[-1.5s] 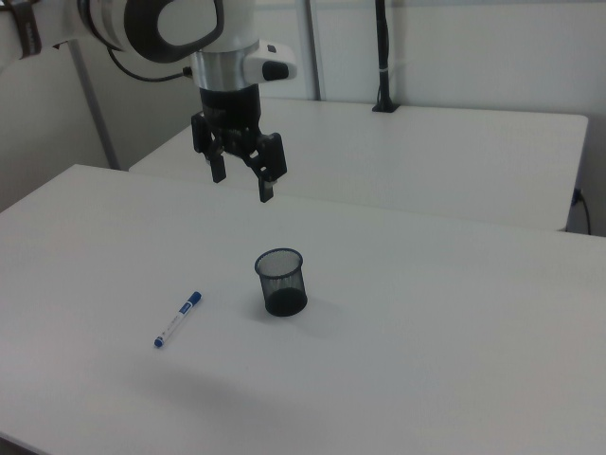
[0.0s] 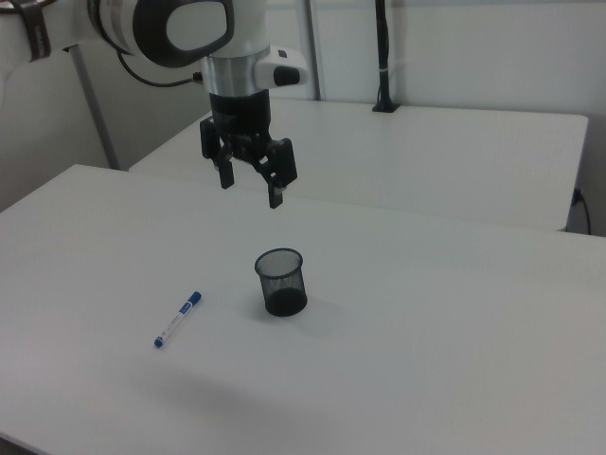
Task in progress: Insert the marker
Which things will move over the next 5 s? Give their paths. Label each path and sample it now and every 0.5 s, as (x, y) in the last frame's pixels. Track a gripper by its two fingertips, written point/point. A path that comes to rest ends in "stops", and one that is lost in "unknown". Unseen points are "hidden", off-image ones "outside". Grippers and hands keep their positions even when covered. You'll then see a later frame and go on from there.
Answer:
blue and white marker: (178, 319) (178, 319) (178, 319) (178, 319) (178, 319) (178, 319) (179, 320) (181, 320) (193, 303) (218, 261) (239, 239)
gripper: (276, 204)/(232, 187) (274, 204)/(229, 187) (260, 233)/(216, 218) (226, 249)/(186, 241) (221, 275)/(188, 270) (206, 298)/(182, 295) (204, 306)/(186, 304) (199, 307)/(191, 306) (200, 295)/(193, 294) (219, 243)/(212, 242) (277, 211)/(270, 209)

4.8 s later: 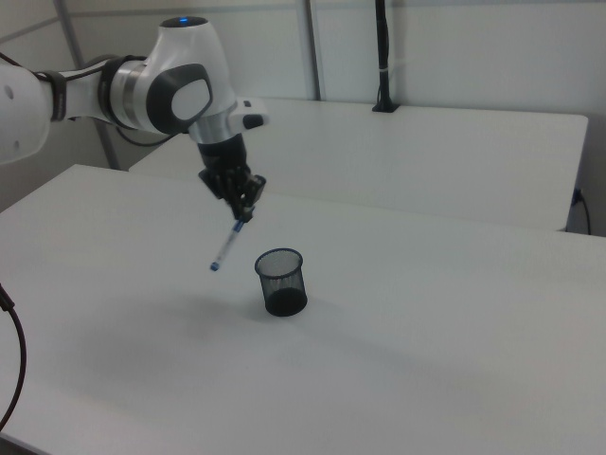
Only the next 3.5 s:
blue and white marker: (231, 239) (249, 239) (267, 240) (281, 247) (287, 267) (287, 272) stops
gripper: (248, 220)/(241, 218) (304, 204)/(297, 202) (311, 215)/(305, 213) (297, 220)/(291, 217) (305, 232)/(294, 226) (300, 245)/(279, 234) (270, 223)/(238, 207) (257, 215)/(223, 198)

